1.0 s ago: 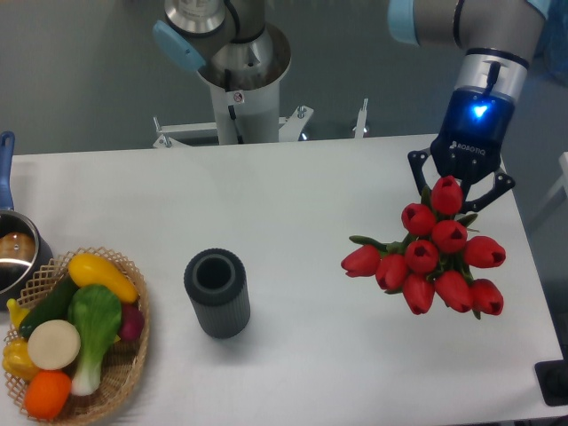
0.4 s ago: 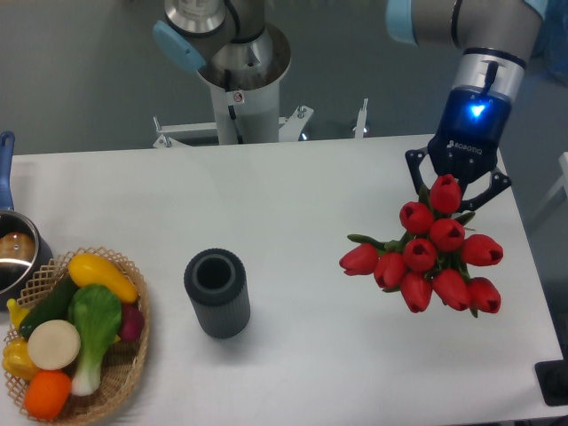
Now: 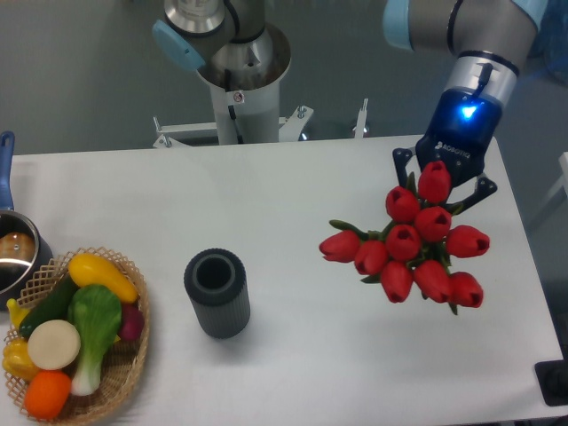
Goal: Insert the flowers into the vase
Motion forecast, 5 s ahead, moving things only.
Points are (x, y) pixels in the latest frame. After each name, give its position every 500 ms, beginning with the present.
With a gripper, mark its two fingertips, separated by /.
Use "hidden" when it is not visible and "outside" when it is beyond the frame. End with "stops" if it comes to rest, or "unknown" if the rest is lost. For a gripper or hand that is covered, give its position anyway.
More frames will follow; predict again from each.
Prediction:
red tulip bouquet: (412, 241) (324, 250) (246, 237) (202, 212) (182, 201) (186, 203) (188, 211) (191, 223) (192, 233) (195, 242) (196, 248)
gripper: (419, 237)/(412, 234) (354, 259)/(349, 256) (276, 259)/(271, 254) (221, 245)/(217, 240) (201, 232)/(197, 227) (206, 234)/(201, 229) (207, 239)/(203, 233) (210, 250)/(205, 244) (208, 253)/(204, 246) (212, 264)/(207, 257) (213, 268)/(208, 260)

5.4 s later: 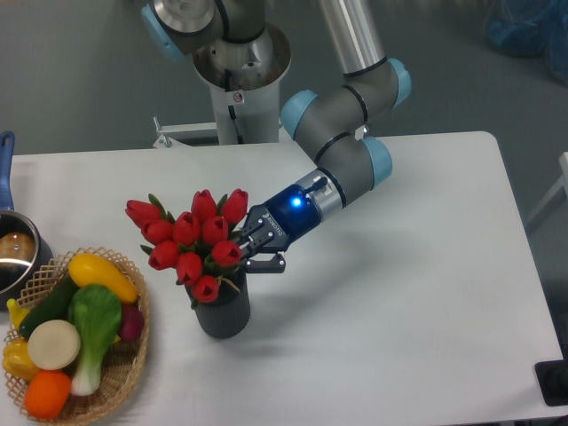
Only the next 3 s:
red tulip bouquet: (198, 254) (191, 266) (180, 280) (185, 269) (196, 258) (197, 249) (199, 248)
gripper: (214, 272)/(209, 264) (216, 276)/(209, 267) (219, 279)/(208, 263) (228, 282)/(208, 256) (253, 279)/(218, 236) (314, 269)/(273, 235) (432, 242)/(379, 219)

